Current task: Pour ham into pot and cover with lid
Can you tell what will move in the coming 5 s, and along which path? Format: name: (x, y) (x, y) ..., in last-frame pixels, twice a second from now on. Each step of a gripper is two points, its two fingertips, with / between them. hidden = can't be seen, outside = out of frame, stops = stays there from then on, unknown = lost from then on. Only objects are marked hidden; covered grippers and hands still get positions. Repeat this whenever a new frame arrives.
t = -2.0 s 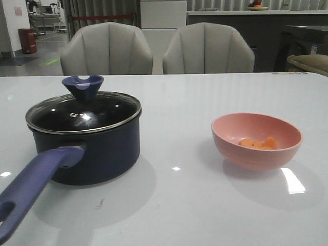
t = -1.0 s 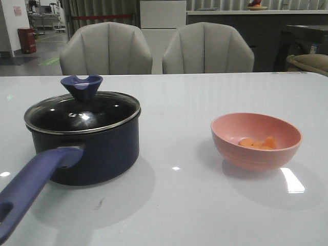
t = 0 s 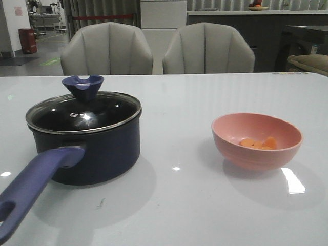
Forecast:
glass lid with blue knob: (84, 109) (84, 109) (84, 109) (84, 109) (84, 109) (84, 109) (84, 109) (74, 82) (24, 52) hidden hidden
left gripper: outside outside outside (38, 52)/(92, 51) (54, 66)/(105, 64) (62, 91)/(114, 90) (62, 95)/(112, 94) (52, 68)/(101, 67) outside outside outside

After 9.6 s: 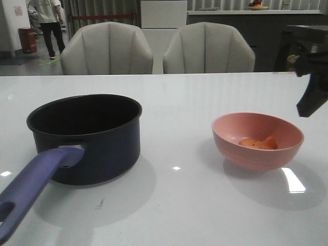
pink bowl: (257, 141) (255, 139) (216, 103) (154, 47) (94, 39) (77, 38) (93, 61) (80, 66) (79, 56) (123, 55) (212, 80)
orange ham slices: (258, 145) (256, 143) (218, 110) (156, 57) (100, 60) (87, 67) (102, 96) hidden hidden hidden hidden
right gripper: (302, 114)/(327, 117) (287, 132)/(304, 136) (244, 102)/(257, 106) (183, 43)/(196, 46) (123, 31)/(138, 32) (87, 49)/(105, 45) (104, 90)/(117, 84) (94, 96)/(108, 89) (97, 66)/(112, 65) (150, 50)/(163, 51) (234, 72)/(246, 73)

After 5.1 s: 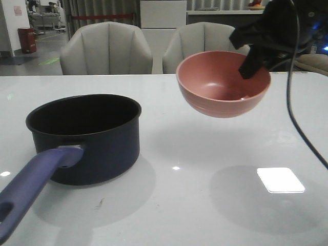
pink bowl: (223, 84) (258, 123) (262, 136) stops
right gripper: (244, 76)/(257, 77) (277, 115)/(290, 116) (276, 111)/(296, 110) outside outside outside outside outside outside outside outside

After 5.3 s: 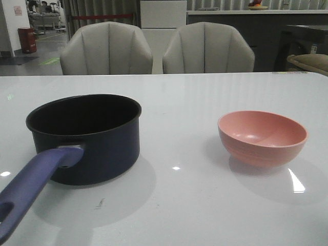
glass lid with blue knob: hidden hidden hidden hidden hidden hidden hidden (65, 77) (74, 88) (83, 99) (85, 101)
left gripper: outside outside outside outside outside outside outside (42, 60)/(83, 59) (53, 72)/(93, 72) (65, 83)/(102, 85) (67, 86)/(104, 89)

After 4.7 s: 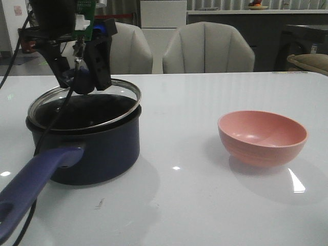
glass lid with blue knob: (84, 101) (85, 102) (85, 103) (85, 107) (84, 108) stops
left gripper: (66, 86)/(104, 88) (67, 86)/(105, 89) (67, 85)/(105, 89) (64, 84)/(106, 89) (61, 81)/(106, 89) (56, 51)/(102, 54) (52, 13)/(100, 11) outside outside outside outside

